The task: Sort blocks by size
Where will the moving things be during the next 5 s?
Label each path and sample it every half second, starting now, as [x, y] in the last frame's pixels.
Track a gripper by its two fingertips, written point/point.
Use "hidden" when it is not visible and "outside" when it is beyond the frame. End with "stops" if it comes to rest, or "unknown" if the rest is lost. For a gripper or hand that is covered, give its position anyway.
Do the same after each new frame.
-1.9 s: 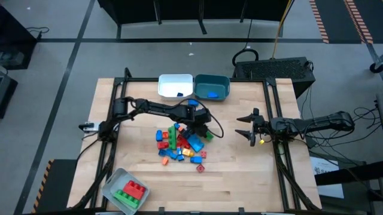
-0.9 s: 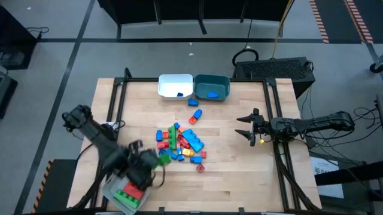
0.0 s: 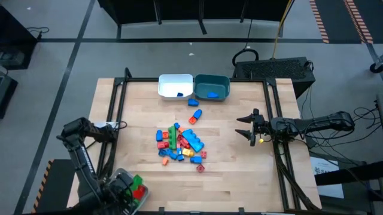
large blue block: [193, 140] [193, 140] [193, 140] [193, 140] [193, 140] [195, 140] [200, 141] [184, 153] [165, 167] [147, 180] hidden
robot's left gripper: [120, 192]/[127, 199] [133, 172]/[141, 181] [177, 119]/[180, 130] [197, 126]/[193, 136] [196, 138]/[190, 145] [200, 139]/[194, 147] [202, 138]/[198, 143] [199, 135]/[199, 136] [178, 142]/[177, 142] [143, 180]/[143, 180] [117, 190]/[117, 190]

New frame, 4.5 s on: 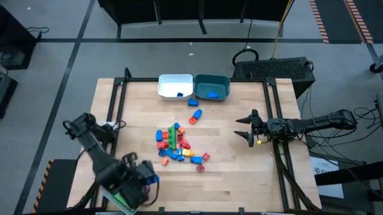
large blue block: [147, 180] hidden hidden [123, 191] stops
robot's left gripper: [145, 178]/[145, 178] [118, 190]/[118, 190] [122, 186]/[122, 186] [121, 184]/[122, 189] [158, 148]/[160, 154] [191, 140]/[190, 146] [194, 151]/[193, 156] [198, 158]/[197, 163] [199, 155]/[196, 164] [199, 156]/[196, 165] [199, 155]/[197, 160]

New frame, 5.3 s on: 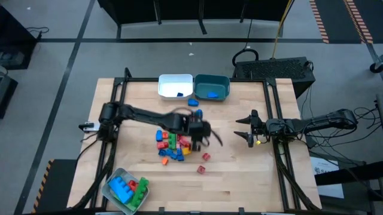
medium blue block: [212, 95] [215, 94] [218, 94] [221, 93] stops
small orange-red block: hidden hidden [192, 120] [192, 120] [192, 120] hidden hidden hidden hidden [181, 123] [181, 123]
robot's left gripper: [204, 129]/[204, 135] [210, 82]/[212, 87] [206, 77]/[211, 85] [205, 94]/[212, 103] [196, 104]/[205, 111] [194, 108]/[203, 115] [197, 116]/[203, 121] [200, 118]/[200, 118] [207, 116]/[207, 116] [202, 110]/[205, 116] [199, 104]/[204, 112]

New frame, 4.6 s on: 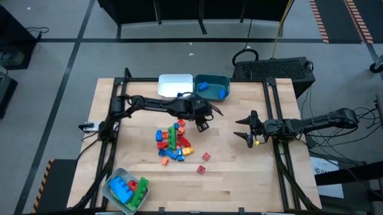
robot's left gripper: [200, 110]/[204, 117] [199, 104]/[204, 111] [198, 104]/[202, 111] [196, 108]/[201, 114] [199, 116]/[201, 120] [205, 123]/[207, 127] [206, 91]/[208, 94] [201, 84]/[207, 92] [184, 81]/[188, 87] [153, 73]/[156, 76] [149, 75]/[151, 78]
robot's right gripper: [234, 132]/[235, 123] [234, 132]/[235, 123] [233, 132]/[235, 123] [233, 132]/[235, 123] [233, 132]/[235, 123] [233, 132]/[235, 123] [233, 132]/[235, 123] [233, 132]/[235, 123] [233, 117]/[235, 114] [204, 114]/[204, 114] [188, 103]/[188, 103]

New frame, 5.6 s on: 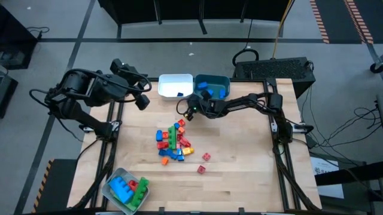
medium blue block: hidden hidden [188, 122] [188, 122] [188, 122] [188, 122] [188, 122] hidden hidden [202, 115] [202, 117]
robot's left gripper: [148, 74]/[151, 78] [148, 74]/[151, 78] [151, 81]/[154, 84] [172, 112]/[174, 115] [177, 117]/[183, 124] [187, 115]/[194, 122] [186, 120]/[194, 126] [188, 121]/[194, 127] [199, 111]/[200, 119] [202, 109]/[203, 117] [200, 114]/[200, 122]
robot's right gripper: [190, 101]/[190, 101] [188, 113]/[188, 113] [191, 125]/[191, 125] [246, 122]/[246, 122] [257, 126]/[258, 122] [258, 129]/[261, 122] stops

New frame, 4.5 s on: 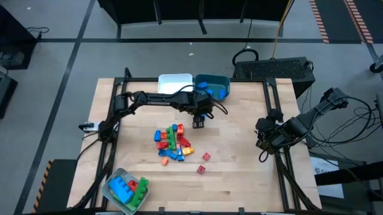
medium blue block: [202, 115] [202, 117] [202, 118] hidden hidden [203, 93] stops
robot's left gripper: [202, 109]/[203, 117] [200, 114]/[200, 122] [201, 115]/[201, 120] [212, 86]/[214, 91] [203, 73]/[208, 81] [201, 113]/[202, 123] [210, 143]/[205, 154] [211, 149]/[206, 159] [210, 152]/[205, 161] [209, 155]/[206, 162] [211, 140]/[209, 145]

